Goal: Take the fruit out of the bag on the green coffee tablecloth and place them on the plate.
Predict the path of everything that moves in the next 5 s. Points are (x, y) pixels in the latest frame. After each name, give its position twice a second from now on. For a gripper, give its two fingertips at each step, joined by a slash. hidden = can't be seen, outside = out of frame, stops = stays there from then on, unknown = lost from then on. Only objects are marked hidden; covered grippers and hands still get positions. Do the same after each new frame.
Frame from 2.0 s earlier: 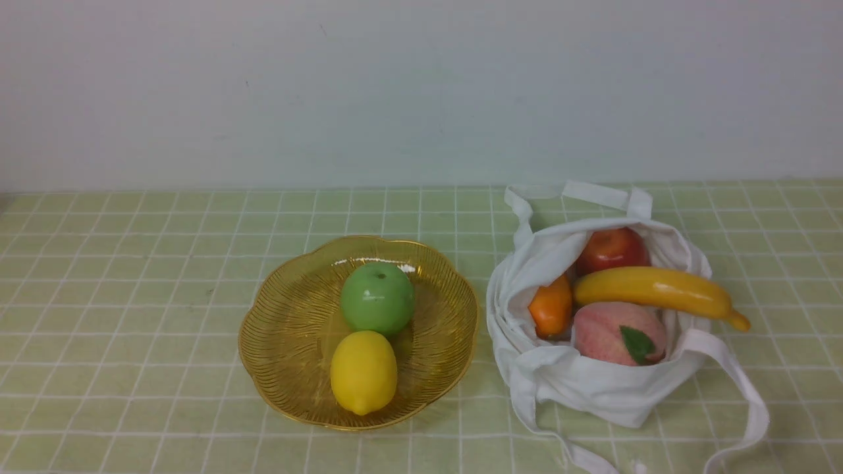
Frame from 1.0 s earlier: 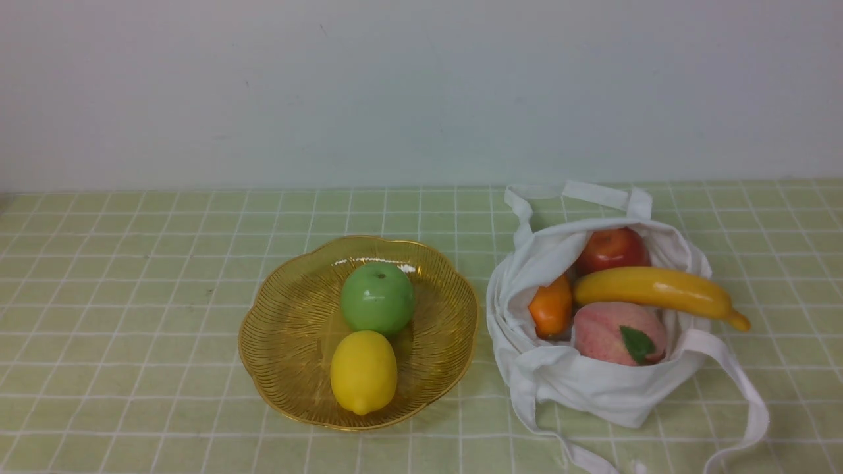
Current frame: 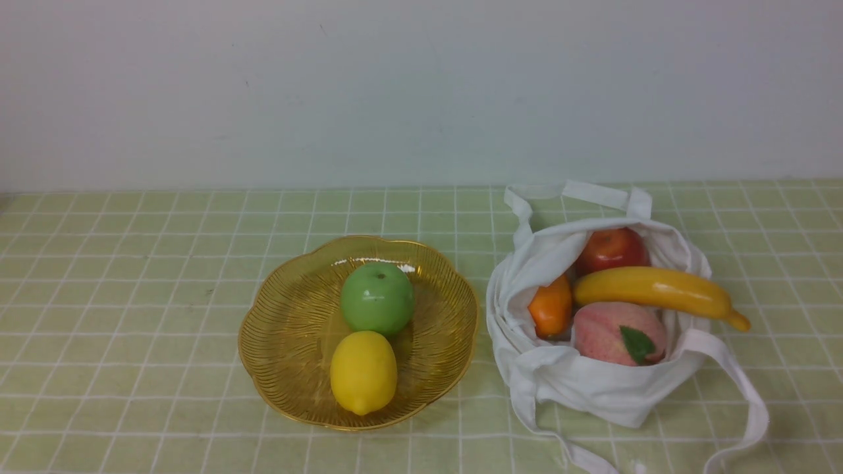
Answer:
yellow banana: (661, 291) (661, 291) (661, 291) (661, 291) (660, 292) (659, 294) (655, 298) (660, 279) (665, 205) (482, 203) (379, 249)
pink peach with leaf: (619, 336) (619, 336) (619, 336) (619, 336) (619, 335) (619, 333) (614, 324) stops
orange fruit: (551, 304) (551, 304) (551, 304) (551, 304) (550, 303) (549, 302) (549, 284) stops
robot's right gripper: outside outside outside (712, 339)/(712, 338) (662, 265)/(678, 259) (668, 306)/(706, 283) (666, 311)/(695, 291) (669, 285)/(697, 266) (671, 191)/(701, 175) (544, 170)/(565, 160) (383, 225)/(403, 217)

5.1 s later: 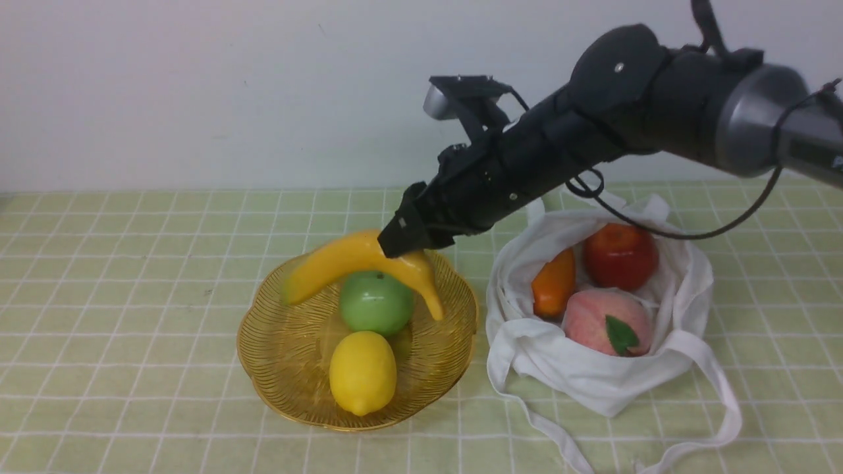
yellow banana: (362, 261) (359, 317) (356, 338) stops
green apple: (377, 302) (382, 286) (385, 279) stops
robot's right gripper: (386, 245)/(406, 237) (385, 278)/(429, 254) (463, 122)/(504, 106) (689, 156)/(690, 156) (754, 375)/(754, 375) (736, 346)/(736, 346) (737, 358)/(737, 358) outside outside stops

